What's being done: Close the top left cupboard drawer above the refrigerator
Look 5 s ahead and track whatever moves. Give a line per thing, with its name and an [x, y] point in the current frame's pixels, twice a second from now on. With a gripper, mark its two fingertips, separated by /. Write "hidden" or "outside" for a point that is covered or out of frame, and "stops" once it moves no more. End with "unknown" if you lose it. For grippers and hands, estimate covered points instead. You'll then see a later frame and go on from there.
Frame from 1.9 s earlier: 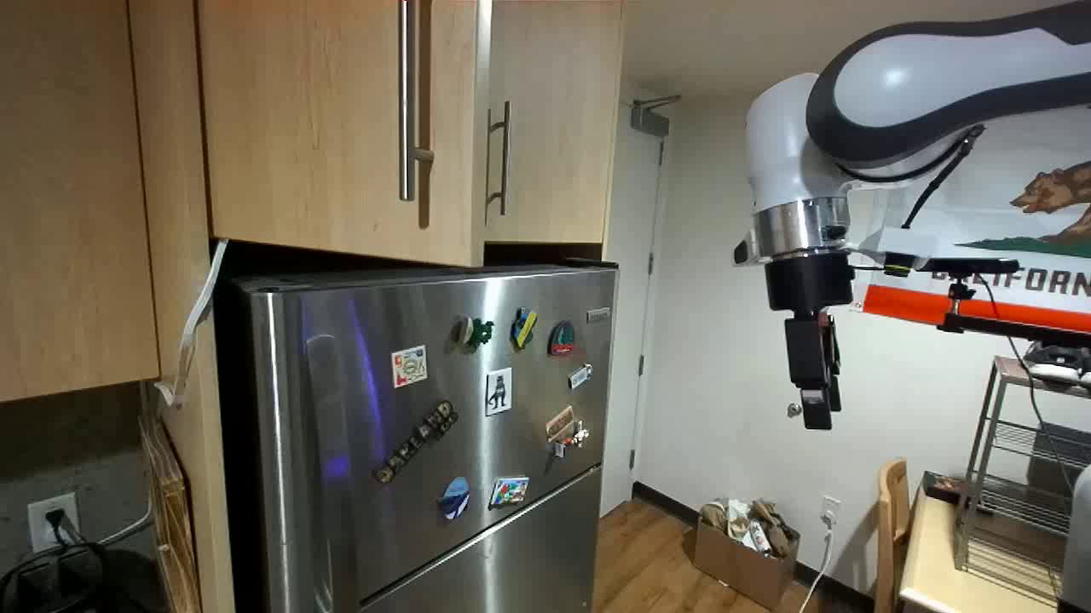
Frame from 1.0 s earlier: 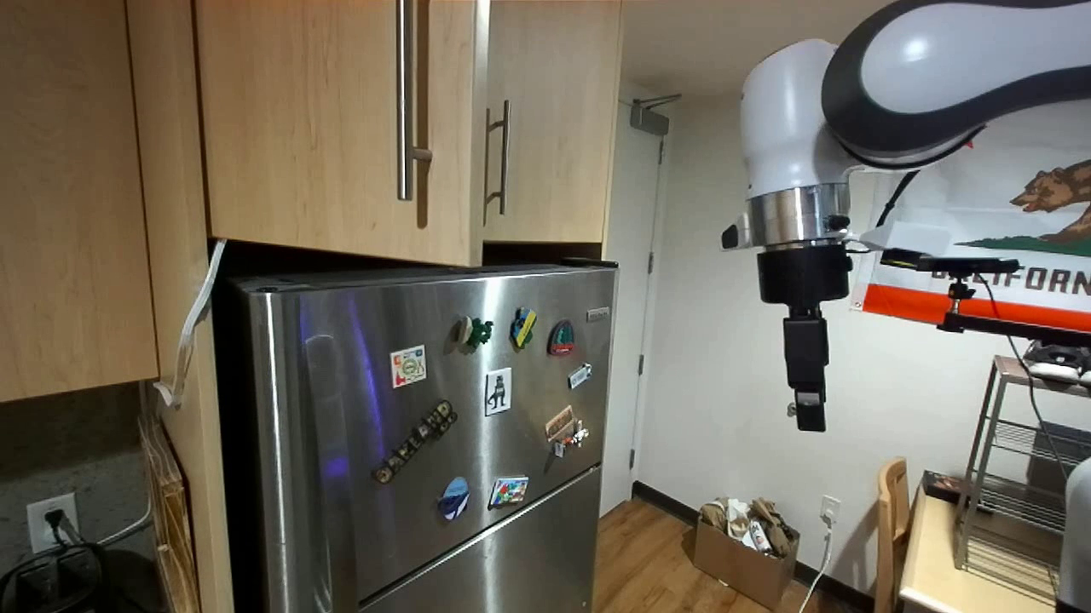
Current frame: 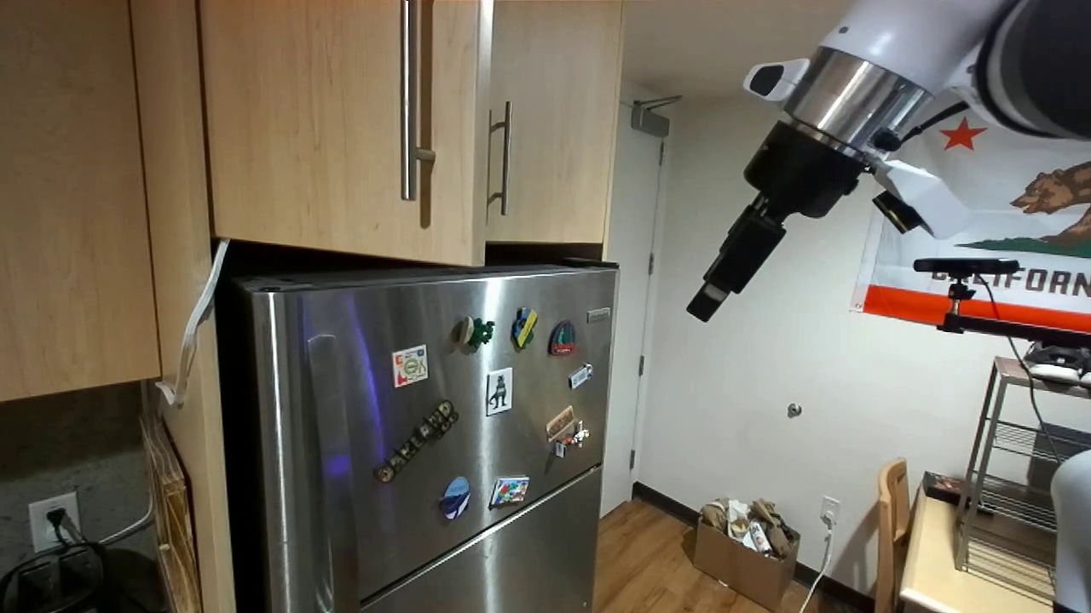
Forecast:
gripper: [707, 283]/[694, 313] [706, 282]/[693, 312] [667, 235]/[649, 266] [608, 236]/[600, 311] [594, 229]/[586, 313] [553, 197]/[526, 269] [537, 185]/[497, 236] [526, 186]/[480, 229] [499, 185]/[447, 228] [484, 180]/[445, 204] [487, 182]/[455, 199]

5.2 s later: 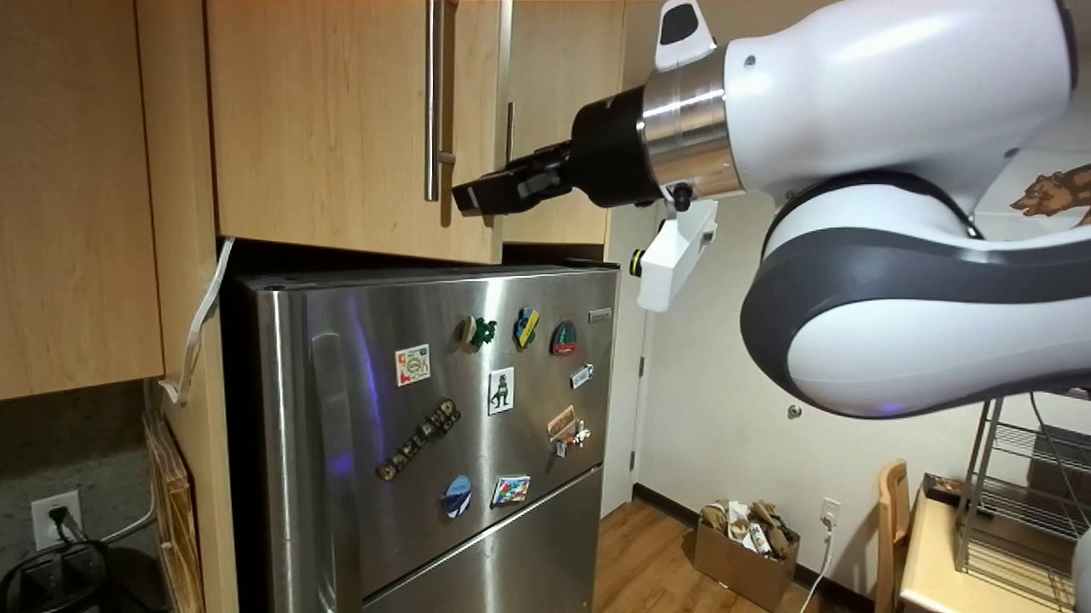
wooden cupboard door with metal handle: [360, 123] [368, 122] [376, 121] stops
gripper: [490, 182]/[461, 197] [513, 179]/[480, 194] [536, 181]/[506, 191] [552, 181]/[522, 188] [562, 186]/[541, 191] [578, 189]/[544, 195] stops

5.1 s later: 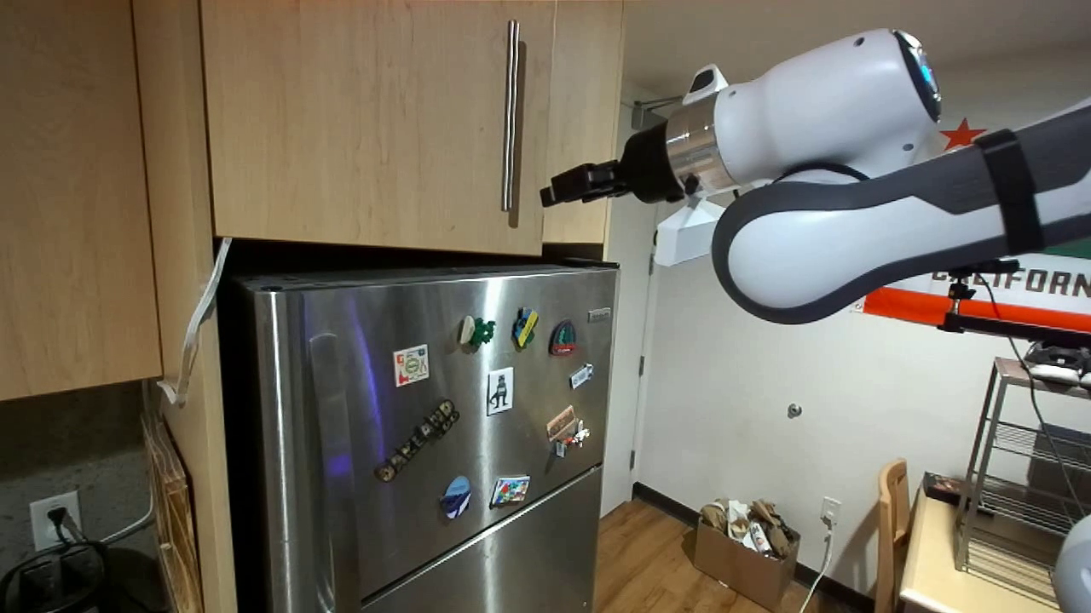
gripper: [583, 194]/[547, 199] [586, 198]/[559, 202] [593, 196]/[567, 200] [594, 187]/[558, 191] [591, 187]/[552, 194] [597, 196]/[559, 205] [587, 203]/[549, 214] [595, 188]/[553, 198] [610, 169]/[562, 176] [591, 185]/[544, 195] [589, 193]/[546, 206]

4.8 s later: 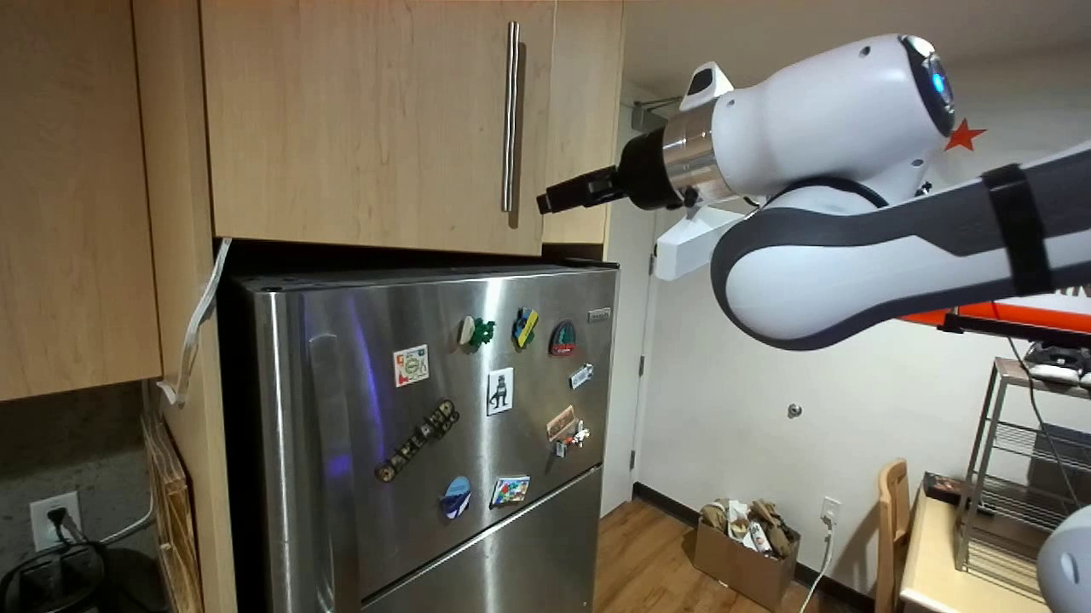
wooden cupboard door with metal handle: [380, 121] [380, 121] [378, 119] [375, 119] [371, 119] [367, 118] [362, 118] [356, 118] [352, 118] stops
gripper: [589, 191]/[544, 204] [584, 196]/[540, 209] [578, 195]/[534, 208] [577, 187]/[534, 196] [570, 186]/[532, 193] [554, 192]/[538, 195] [549, 194]/[543, 195] [549, 194]/[543, 195] [551, 194]/[542, 195] [549, 198]/[545, 198] [540, 223]/[536, 224]

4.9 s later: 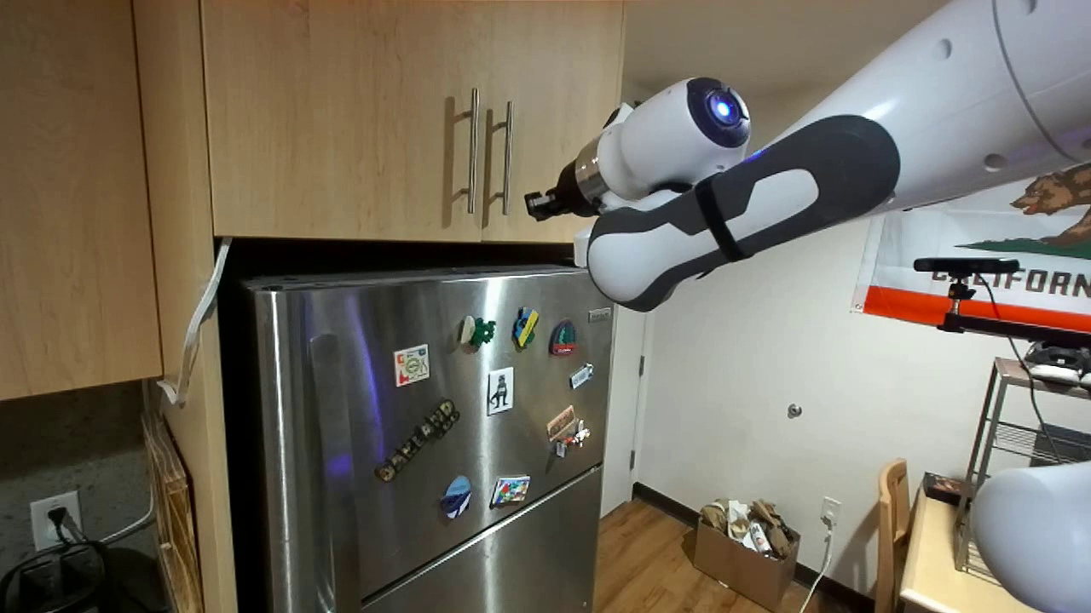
gripper: [541, 214]/[540, 214] [552, 239]/[528, 244] [585, 235]/[542, 246] [591, 215]/[551, 223] [577, 202]/[563, 204] [547, 203]/[546, 203] [550, 177]/[548, 177] [555, 174]/[554, 174] [544, 186]/[544, 186] [524, 199]/[523, 199] [493, 202]/[492, 202]

